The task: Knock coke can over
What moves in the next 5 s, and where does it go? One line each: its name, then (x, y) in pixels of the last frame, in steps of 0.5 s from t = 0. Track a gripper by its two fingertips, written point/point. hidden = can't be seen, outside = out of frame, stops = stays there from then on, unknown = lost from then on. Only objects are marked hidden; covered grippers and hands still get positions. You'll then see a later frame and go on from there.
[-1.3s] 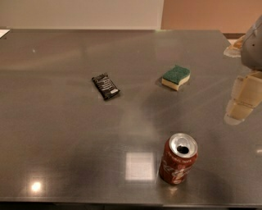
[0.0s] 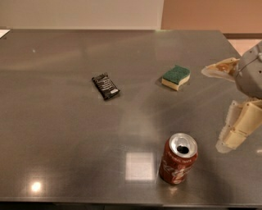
red Coke can: (178, 159) (178, 159) (178, 159) (178, 159) (178, 159) (178, 159) (177, 160) (176, 154) (179, 139) (188, 127) (195, 121)
robot gripper: (202, 72)/(221, 150) (189, 86)/(214, 169) (181, 98)/(210, 185) (176, 104)/(207, 192) (172, 114)/(199, 190) (169, 126)/(189, 183) (167, 138)/(179, 176) (166, 133)/(175, 170) (167, 119)/(176, 155) (176, 108)/(185, 139) (181, 103)/(192, 131)

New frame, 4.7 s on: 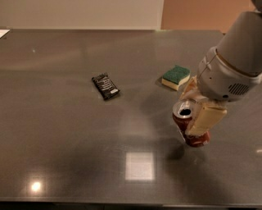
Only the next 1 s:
red Coke can: (191, 123) (195, 120) (195, 118)
robot gripper: (179, 105)/(187, 134) (181, 102)/(192, 130) (181, 100)/(191, 128)

